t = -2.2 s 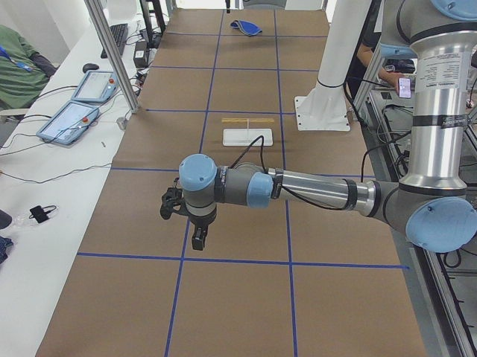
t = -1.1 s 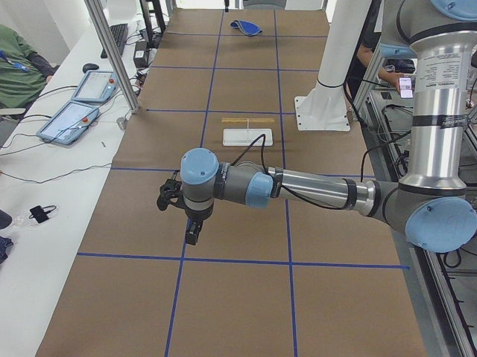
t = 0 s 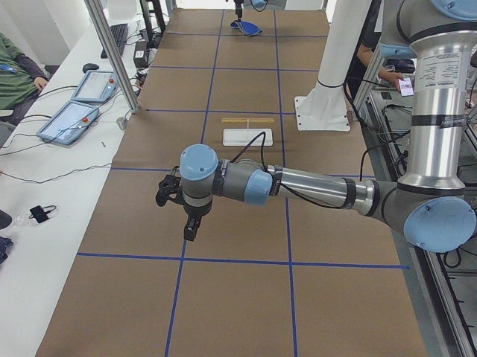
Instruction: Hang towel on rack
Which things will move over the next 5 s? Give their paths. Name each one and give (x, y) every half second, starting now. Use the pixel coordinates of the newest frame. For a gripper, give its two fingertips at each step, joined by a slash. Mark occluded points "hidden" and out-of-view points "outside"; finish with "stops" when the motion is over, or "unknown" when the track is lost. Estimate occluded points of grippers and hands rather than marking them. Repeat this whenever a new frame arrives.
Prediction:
blue towel: (247, 28) (247, 28) (247, 28) (243, 27) (235, 25) (227, 23) (226, 37) (224, 51) (225, 59) (227, 64) (229, 69)
robot's left gripper: (192, 236)/(202, 211) (192, 236)/(202, 211) (192, 236)/(202, 211) (191, 235)/(201, 210) (191, 233)/(201, 209) (185, 224)/(196, 200) (181, 207)/(194, 185) (182, 161)/(190, 140) (197, 121)/(199, 102) (209, 109)/(204, 92) (215, 101)/(206, 85)
robot's right gripper: (239, 22)/(237, 16) (242, 25)/(240, 18) (242, 26)/(240, 22) (240, 25)/(240, 25) (235, 23)/(235, 23) (223, 15)/(223, 15) (216, 26)/(216, 25) (217, 44)/(217, 43) (221, 51)/(221, 51) (225, 61)/(225, 61) (226, 66)/(226, 66)

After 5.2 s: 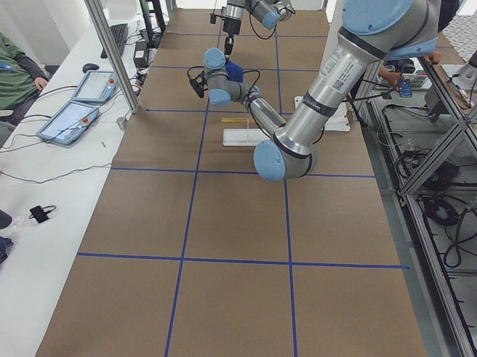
blue towel: (230, 71) (231, 71) (232, 71) (234, 71) (235, 71) (236, 71) (236, 71) (235, 75) (231, 96) (232, 100) (234, 99)
robot's left gripper: (218, 99)/(208, 85) (227, 99)/(217, 86) (230, 97)/(220, 84) (230, 97)/(219, 83) (230, 95)/(220, 83) (229, 94)/(221, 84) (228, 91)/(224, 87) (226, 89)/(226, 89) (225, 88)/(225, 87) (226, 87)/(225, 87) (232, 77)/(232, 77)
robot's right gripper: (226, 65)/(226, 65) (225, 62)/(225, 62) (226, 61)/(226, 61) (230, 63)/(230, 63) (231, 64)/(231, 64) (231, 63)/(231, 63) (231, 64)/(231, 63) (231, 64)/(231, 63) (231, 61)/(229, 59) (228, 54)/(227, 51) (213, 53)/(215, 48)

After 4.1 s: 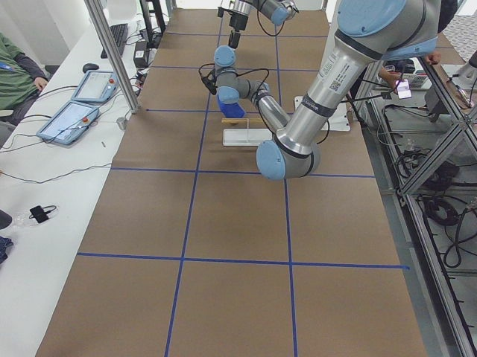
blue towel: (230, 101) (233, 100) (235, 99) (237, 97) (236, 107) (236, 117) (237, 125) stops
robot's left gripper: (225, 88)/(225, 88) (226, 86)/(226, 85) (234, 76)/(234, 75) (232, 82)/(231, 81) (228, 97)/(228, 97) (228, 114)/(228, 113) (228, 122)/(223, 117) (224, 127)/(213, 111) (206, 142)/(202, 124) (188, 174)/(195, 157) (196, 232)/(204, 211)
robot's right gripper: (231, 59)/(229, 57) (225, 53)/(225, 50) (210, 53)/(212, 48) (201, 49)/(202, 41) (205, 34)/(203, 26) (210, 28)/(207, 20) (212, 27)/(208, 20) (213, 25)/(210, 17) (222, 18)/(220, 10) (230, 16)/(229, 8) (230, 15)/(230, 7)

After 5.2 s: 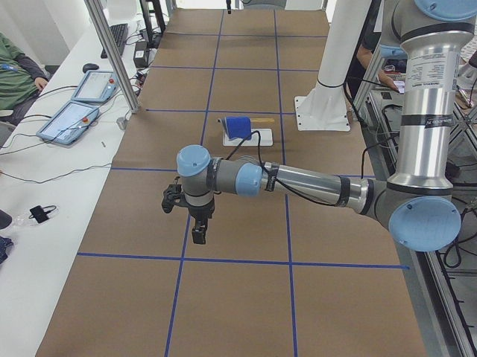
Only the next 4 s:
robot's left gripper: (202, 242)/(208, 218) (212, 248)/(214, 221) (208, 244)/(211, 217) (208, 247)/(211, 220) (210, 248)/(213, 221) (211, 250)/(214, 222) stops

